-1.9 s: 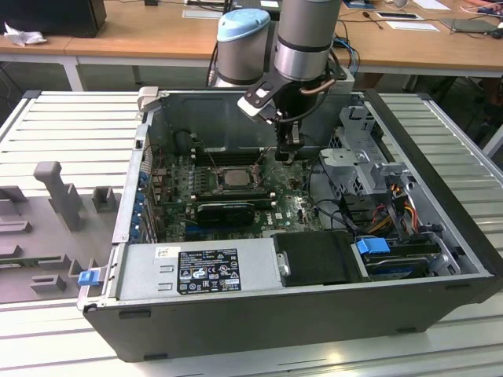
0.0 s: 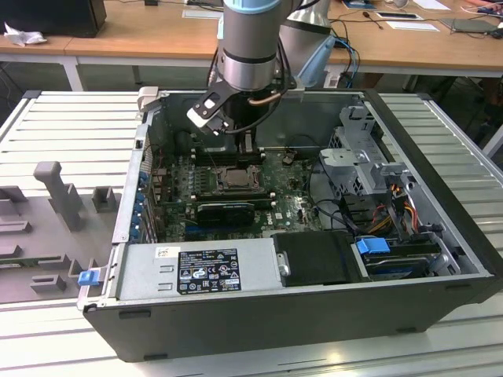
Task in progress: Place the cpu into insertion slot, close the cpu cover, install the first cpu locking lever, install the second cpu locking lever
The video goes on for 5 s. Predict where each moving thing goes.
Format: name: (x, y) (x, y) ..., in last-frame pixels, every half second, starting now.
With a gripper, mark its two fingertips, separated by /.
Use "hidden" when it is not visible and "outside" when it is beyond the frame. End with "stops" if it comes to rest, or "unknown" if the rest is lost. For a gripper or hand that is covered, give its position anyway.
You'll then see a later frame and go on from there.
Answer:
gripper: (241, 168)/(241, 168) (239, 168)/(239, 168) (239, 166)/(239, 165) (239, 161)/(239, 161) (239, 155)/(239, 155) stops

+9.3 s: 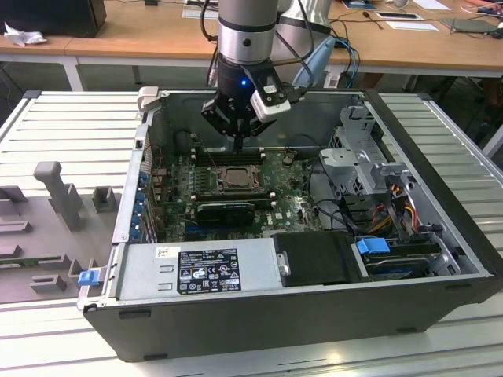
metal CPU locking lever: (210, 156) (210, 156) (210, 156) (210, 156) (210, 156) (210, 156) (210, 156) (210, 156) (211, 156) (215, 156) (223, 157)
gripper: (238, 153)/(237, 153) (231, 154)/(231, 154) (222, 155)/(222, 155) (213, 156)/(212, 156) (204, 157)/(203, 157) (198, 156)/(197, 156) (197, 153)/(197, 153) (197, 150)/(197, 150) (201, 149)/(200, 149) (209, 149)/(209, 149) (220, 149)/(219, 149)

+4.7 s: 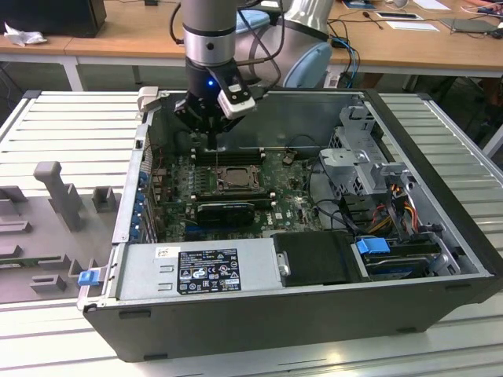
metal CPU locking lever: (217, 156) (227, 158) (233, 160) stops
gripper: (212, 149)/(212, 149) (223, 149)/(223, 149) (228, 146)/(228, 146) (229, 151)/(228, 151) (230, 154)/(230, 154) (232, 155)/(231, 155) (234, 156)/(234, 156) (234, 157)/(234, 157) (237, 157)/(237, 157) (239, 158)/(239, 158) (241, 159)/(240, 159)

